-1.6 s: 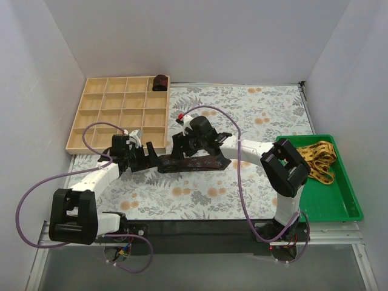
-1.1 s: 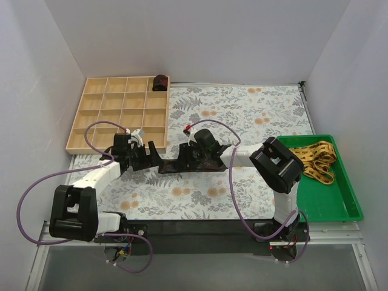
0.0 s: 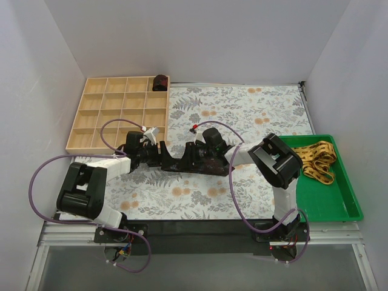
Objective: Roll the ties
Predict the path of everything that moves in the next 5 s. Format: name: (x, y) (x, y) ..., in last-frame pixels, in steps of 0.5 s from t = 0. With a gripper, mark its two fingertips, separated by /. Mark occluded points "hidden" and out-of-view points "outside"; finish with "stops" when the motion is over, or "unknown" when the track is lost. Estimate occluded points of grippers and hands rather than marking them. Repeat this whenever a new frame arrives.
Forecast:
dark brown patterned tie: (195, 166) (195, 166) (195, 165) (196, 165) (193, 164) (178, 162) (170, 162) (167, 160) (168, 161) (171, 165) (173, 166)
robot's left gripper: (167, 163)/(176, 162) (167, 165)/(177, 164) (168, 164)/(178, 164) (171, 164)/(176, 164) (167, 163)/(172, 162) (146, 162)/(153, 162) (139, 160)/(146, 161) (138, 154)/(145, 155) (140, 154)/(146, 157) (150, 158)/(155, 162) (154, 160)/(163, 166)
robot's right gripper: (177, 166)/(182, 166) (178, 165)/(182, 165) (178, 166)/(181, 166) (178, 166)/(181, 167) (188, 157)/(192, 157) (202, 159)/(208, 157) (201, 162)/(204, 161) (197, 160)/(201, 159) (202, 163)/(206, 162) (212, 161)/(216, 161) (216, 159)/(220, 159)

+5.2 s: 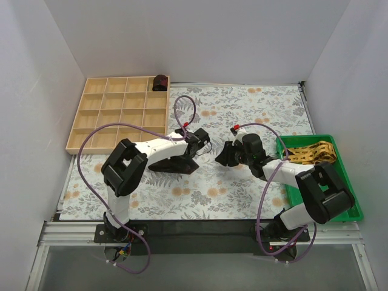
dark brown patterned tie: (173, 165) (172, 165) (172, 164) (172, 164) (178, 162) (180, 162) stops
robot's left gripper: (160, 158)/(173, 164) (146, 151)/(164, 151) (145, 161)/(159, 157) (152, 167)/(164, 161) (159, 169)/(170, 162) (158, 169)/(170, 162) (158, 168)/(169, 161) (159, 166)/(170, 160) (160, 165)/(170, 158) (163, 163)/(173, 159) (165, 162)/(173, 159)
robot's right gripper: (215, 159)/(219, 158) (210, 160)/(215, 158) (196, 163)/(200, 160) (189, 162)/(193, 160) (180, 161)/(185, 160) (176, 158)/(183, 153) (174, 157)/(180, 151) (174, 158)/(179, 156) (177, 163)/(181, 162) stops

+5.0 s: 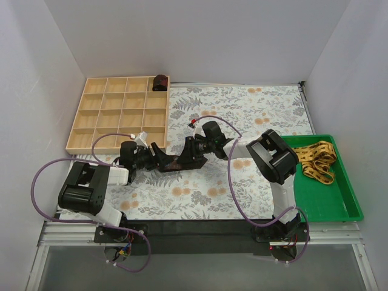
dark brown patterned tie: (181, 163) (168, 163) (156, 163) (152, 166) (156, 170) (160, 173) (153, 175) (153, 173) (154, 173) stops
robot's left gripper: (165, 162)/(173, 159) (166, 162)/(171, 160) (143, 157)/(150, 157) (135, 158)/(141, 161) (148, 162)/(156, 170) (152, 163)/(164, 172) (141, 160)/(163, 162) (128, 173)/(145, 165) (139, 176)/(153, 168) (144, 175)/(156, 168) (132, 161)/(148, 156)
robot's right gripper: (177, 162)/(181, 161) (182, 161)/(186, 160) (199, 159)/(204, 157) (201, 161)/(207, 159) (207, 161)/(213, 160) (210, 161)/(215, 160) (197, 164)/(206, 156) (161, 164)/(167, 150) (156, 168)/(162, 156) (159, 175)/(165, 160) (156, 178)/(157, 158)

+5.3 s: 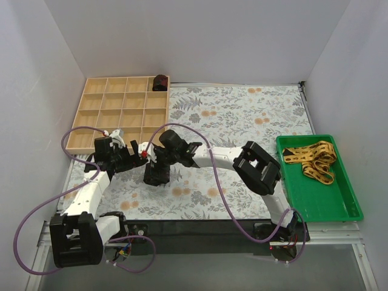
dark brown patterned tie: (156, 174) (156, 174) (157, 175) (157, 176) (157, 176) (158, 176) (159, 176) (160, 167) (160, 153) (151, 133) (135, 109)
robot's left gripper: (131, 165)/(147, 159) (131, 167)/(147, 161) (134, 170)/(150, 164) (142, 174)/(155, 167) (147, 177)/(160, 171) (151, 177)/(163, 171) (156, 178)/(166, 173) (157, 176)/(164, 173) (158, 170)/(163, 168) (156, 110)/(161, 108) (133, 99)/(138, 97)
robot's right gripper: (150, 182)/(150, 162) (152, 184)/(152, 169) (154, 185)/(154, 171) (156, 176)/(160, 159) (169, 170)/(175, 166) (168, 175)/(171, 173) (167, 175)/(170, 174) (167, 176)/(170, 174) (172, 177)/(176, 174) (196, 166)/(208, 156) (203, 169)/(216, 158)

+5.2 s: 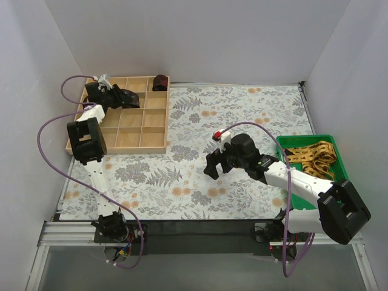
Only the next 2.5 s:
robot's left gripper: (127, 101)/(132, 99) (130, 101)/(136, 100) (129, 103)/(141, 102) (121, 102)/(139, 100) (110, 102)/(132, 100) (90, 120)/(122, 123)
robot's right gripper: (204, 171)/(218, 159) (206, 174)/(220, 162) (207, 174)/(220, 163) (209, 169)/(224, 157) (233, 149)/(256, 142) (273, 139)/(302, 140)

